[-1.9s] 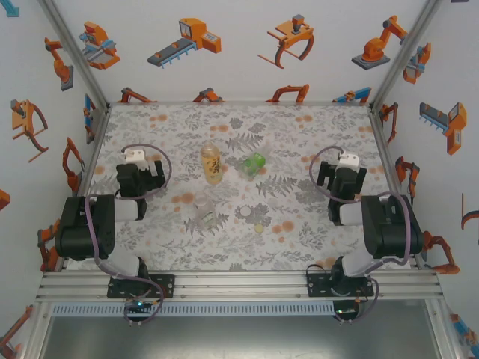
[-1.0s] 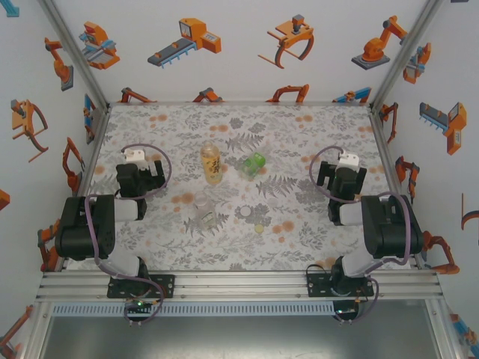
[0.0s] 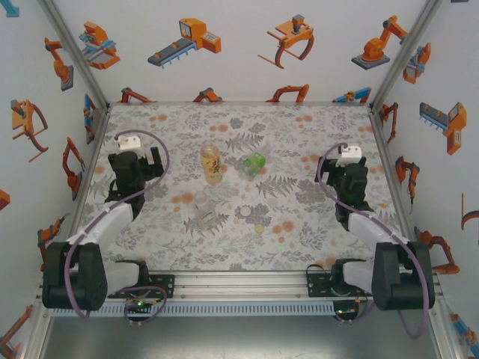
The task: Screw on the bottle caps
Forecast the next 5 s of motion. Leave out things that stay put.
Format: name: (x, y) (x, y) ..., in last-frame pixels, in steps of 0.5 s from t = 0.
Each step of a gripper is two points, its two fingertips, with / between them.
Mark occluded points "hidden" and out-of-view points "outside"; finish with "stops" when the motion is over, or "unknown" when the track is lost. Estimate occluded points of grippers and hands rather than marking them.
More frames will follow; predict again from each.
clear bottle with green label: (205, 212) (205, 212) (205, 212) (205, 212) (205, 212) (205, 212) (205, 211) (205, 208) (214, 195) (235, 179) (246, 177)
robot's left gripper: (128, 155)/(155, 151) (123, 133)/(153, 129) (141, 148)/(168, 151) (141, 147)/(168, 151) (139, 148)/(167, 151) (140, 150)/(167, 153) (141, 151)/(168, 153) (143, 152)/(170, 155) (148, 151)/(173, 154) (156, 149)/(179, 158) (182, 148)/(202, 160)
robot's right gripper: (323, 156)/(347, 157) (289, 167)/(305, 158) (252, 192)/(259, 173) (219, 201)/(217, 179) (201, 210)/(195, 188) (196, 214)/(191, 197) (195, 215)/(190, 199) (195, 213)/(192, 200) (201, 196)/(204, 183) (224, 179)/(231, 166) (237, 177)/(244, 163)

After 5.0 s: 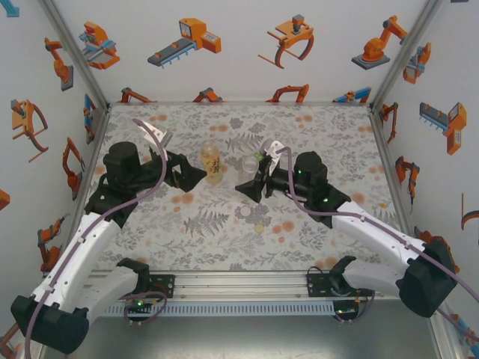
clear bottle with green label: (246, 177) (255, 174) (255, 175) (256, 174) (256, 171) (257, 170) (252, 165) (228, 145) (213, 139) (200, 135) (190, 133)
robot's left gripper: (183, 148)/(203, 160) (228, 160)/(241, 179) (245, 167)/(249, 195) (263, 170)/(262, 201) (267, 172)/(265, 197) (267, 171)/(265, 192) (267, 172)/(265, 191) (240, 152)/(243, 168) (197, 132)/(205, 145) (195, 138)/(203, 151) (195, 138)/(203, 151)
robot's right gripper: (237, 177)/(244, 163) (245, 172)/(253, 157) (249, 174)/(253, 157) (251, 173)/(253, 154) (251, 172)/(253, 153) (251, 172)/(252, 152) (251, 171)/(253, 151) (265, 165)/(276, 144) (259, 169)/(273, 168) (263, 188)/(280, 188) (257, 187)/(275, 187)

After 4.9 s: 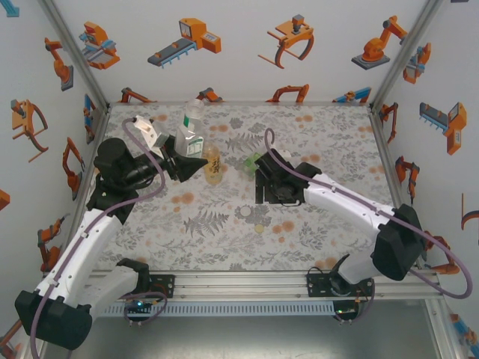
clear bottle with green label: (190, 132) (189, 133) (189, 133) (189, 133) (189, 133) (189, 133) (201, 146) (214, 160) (223, 174) (227, 191) (230, 197)
white bottle cap: (245, 211) (245, 211) (245, 211) (245, 211) (245, 211) (245, 211) hidden hidden hidden (271, 187) (266, 192)
robot's left gripper: (195, 138)/(203, 151) (193, 139)/(202, 152) (192, 139)/(201, 152) (192, 139)/(201, 152) (193, 139)/(201, 152) (193, 139)/(201, 152) (197, 146)/(206, 159) (215, 163)/(221, 178) (223, 177)/(227, 194) (223, 187)/(226, 205) (227, 194)/(228, 212)
robot's right gripper: (261, 187)/(278, 188) (239, 191)/(257, 189) (237, 196)/(252, 195) (237, 200)/(249, 199) (238, 201)/(249, 200) (238, 201)/(248, 200) (238, 203)/(249, 202) (256, 182)/(266, 182) (263, 169)/(273, 165) (267, 188)/(272, 175) (261, 197)/(262, 181)

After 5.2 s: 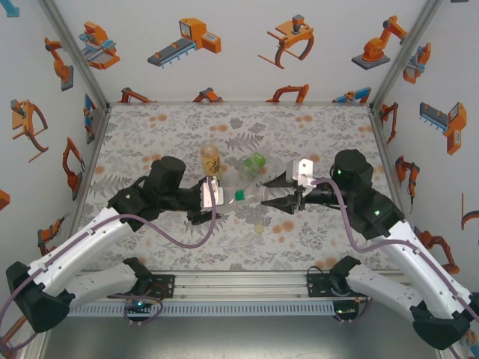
white bottle cap: (263, 194) (262, 198) (261, 201) (260, 202) (259, 204) (258, 200) (254, 195) (250, 187) (251, 187) (251, 187) (258, 193)
robot's left gripper: (226, 195)/(227, 213) (228, 199)/(227, 217) (228, 203)/(227, 220) (228, 205)/(227, 223) (227, 206)/(226, 224) (226, 202)/(225, 220) (221, 200)/(222, 218) (217, 193)/(220, 211) (218, 192)/(221, 209) (221, 192)/(224, 209) (226, 195)/(228, 214)
robot's right gripper: (261, 197)/(262, 182) (258, 202)/(258, 186) (257, 206)/(256, 190) (257, 209)/(255, 193) (255, 210)/(253, 194) (254, 203)/(254, 188) (250, 193)/(253, 181) (251, 172)/(257, 171) (255, 168)/(260, 172) (254, 164)/(261, 169) (264, 165)/(276, 161)

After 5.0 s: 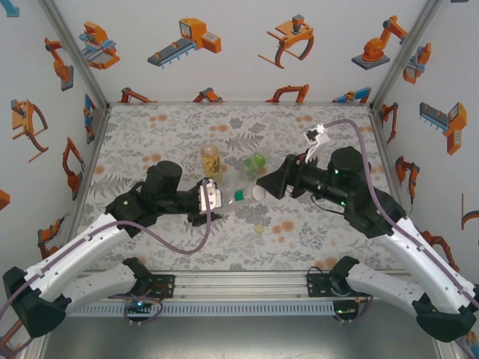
clear bottle with green label: (229, 200) (234, 204) (234, 205) (234, 205) (234, 205) (234, 207) (235, 212) (238, 221) (237, 226) (234, 224) (234, 223)
white bottle cap: (258, 193) (263, 197) (263, 200) (263, 200) (262, 200) (263, 201) (264, 206) (268, 216) (270, 220) (265, 217) (263, 217)
robot's left gripper: (226, 195)/(228, 214) (229, 201)/(229, 219) (229, 202)/(229, 219) (229, 202)/(229, 220) (229, 202)/(229, 220) (231, 203)/(231, 221) (233, 208)/(231, 226) (237, 221)/(231, 238) (237, 228)/(228, 243) (234, 223)/(226, 241) (235, 222)/(227, 239)
robot's right gripper: (264, 165)/(276, 161) (258, 193)/(264, 172) (255, 202)/(259, 182) (254, 199)/(257, 184) (254, 199)/(256, 185) (259, 202)/(260, 187) (261, 209)/(261, 194) (268, 224)/(265, 207) (272, 229)/(268, 211) (268, 224)/(265, 206) (267, 225)/(263, 207)

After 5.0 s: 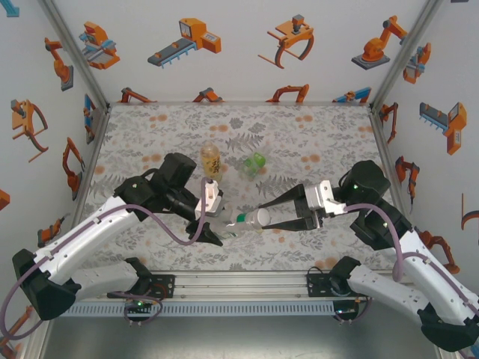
clear bottle with green label: (234, 223) (234, 223) (234, 221) (234, 220) (235, 220) (236, 220) (237, 220) (237, 215) (235, 203) (230, 195) (229, 195)
white bottle cap: (263, 217) (263, 217) (263, 217) (263, 215) (263, 215) (264, 215) (266, 215) (266, 209) (263, 195) (256, 185) (257, 186)
robot's left gripper: (235, 222)/(227, 239) (234, 221)/(227, 239) (234, 220)/(228, 237) (235, 219)/(228, 236) (235, 220)/(229, 237) (236, 221)/(229, 237) (237, 220)/(230, 236) (235, 214)/(231, 231) (231, 202)/(230, 219) (223, 190)/(226, 208) (223, 191)/(226, 208)
robot's right gripper: (267, 225)/(263, 207) (266, 225)/(263, 207) (266, 225)/(262, 208) (265, 222)/(262, 205) (264, 222)/(261, 205) (265, 222)/(262, 205) (266, 222)/(264, 205) (263, 212)/(262, 196) (258, 192)/(262, 180) (256, 169)/(262, 168) (257, 166)/(267, 171)

